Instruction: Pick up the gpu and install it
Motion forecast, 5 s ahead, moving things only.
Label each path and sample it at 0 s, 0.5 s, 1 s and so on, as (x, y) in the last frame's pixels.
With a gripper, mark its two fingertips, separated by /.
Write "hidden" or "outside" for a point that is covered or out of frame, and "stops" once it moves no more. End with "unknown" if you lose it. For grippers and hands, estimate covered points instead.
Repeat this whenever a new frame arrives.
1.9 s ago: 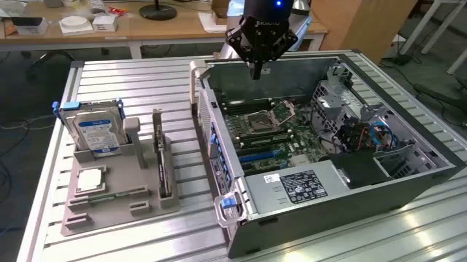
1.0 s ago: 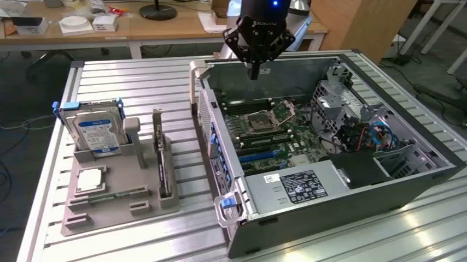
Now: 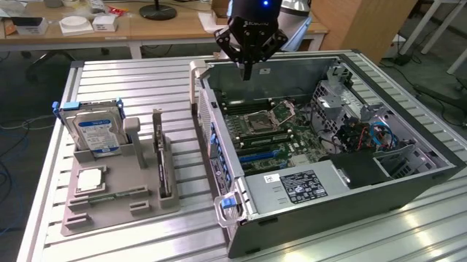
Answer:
gripper: (245, 79)/(245, 79) (241, 79)/(241, 79) (238, 79)/(238, 79) (235, 80)/(235, 80) (232, 80)/(232, 80) (229, 81)/(229, 81) (227, 81)/(227, 81) (225, 81)/(224, 81) (222, 82)/(221, 82) (216, 82)/(216, 82) (211, 83)/(210, 83)

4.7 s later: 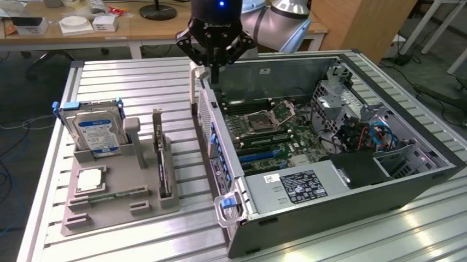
gripper: (214, 82)/(214, 82) (208, 83)/(208, 83) (202, 84)/(202, 84) (197, 85)/(197, 85) (191, 85)/(191, 85) (186, 86)/(186, 86) (180, 87)/(180, 87) (174, 87)/(174, 87) (168, 88)/(168, 88) (162, 89)/(162, 89) (156, 90)/(156, 90)

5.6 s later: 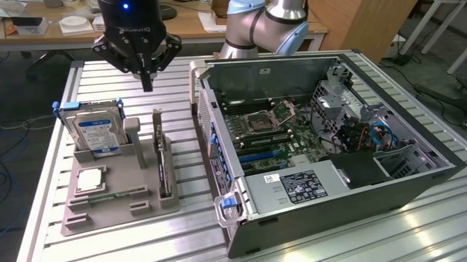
gripper: (149, 90)/(149, 90) (144, 91)/(144, 91) (138, 92)/(138, 92) (138, 92)/(137, 92) (137, 92)/(137, 92) (137, 92)/(137, 92) (141, 92)/(134, 92) (147, 91)/(128, 92) (151, 90)/(123, 92) stops

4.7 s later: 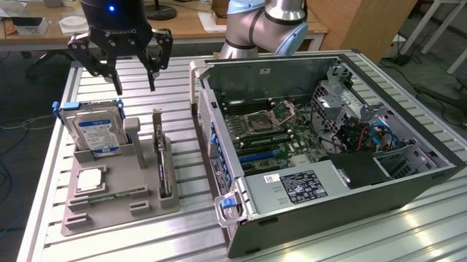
gripper: (151, 90)/(122, 93) (152, 93)/(122, 97) (152, 99)/(122, 103) (153, 104)/(123, 108) (155, 108)/(125, 112) (159, 110)/(129, 114) (162, 111)/(132, 116) (163, 114)/(134, 119) (164, 118)/(135, 122) (165, 121)/(137, 125) (166, 125)/(138, 129)

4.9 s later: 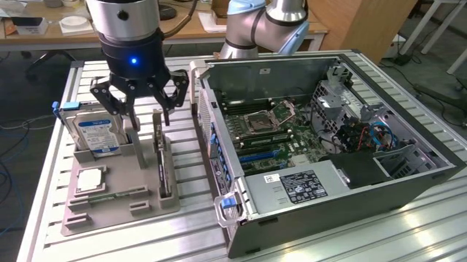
gripper: (166, 124)/(138, 128) (167, 127)/(139, 131) (168, 130)/(140, 134) (168, 133)/(141, 136) (169, 135)/(141, 139) (169, 137)/(142, 141) (170, 140)/(143, 144) (171, 144)/(144, 148) (171, 146)/(145, 150) (171, 149)/(145, 153) (172, 151)/(146, 155)

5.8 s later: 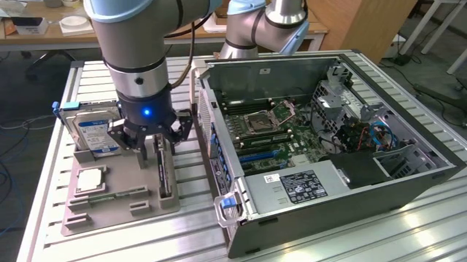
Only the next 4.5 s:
gripper: (172, 154)/(147, 158) (173, 156)/(148, 160) (173, 158)/(148, 163) (173, 161)/(149, 165) (173, 163)/(149, 167) stops

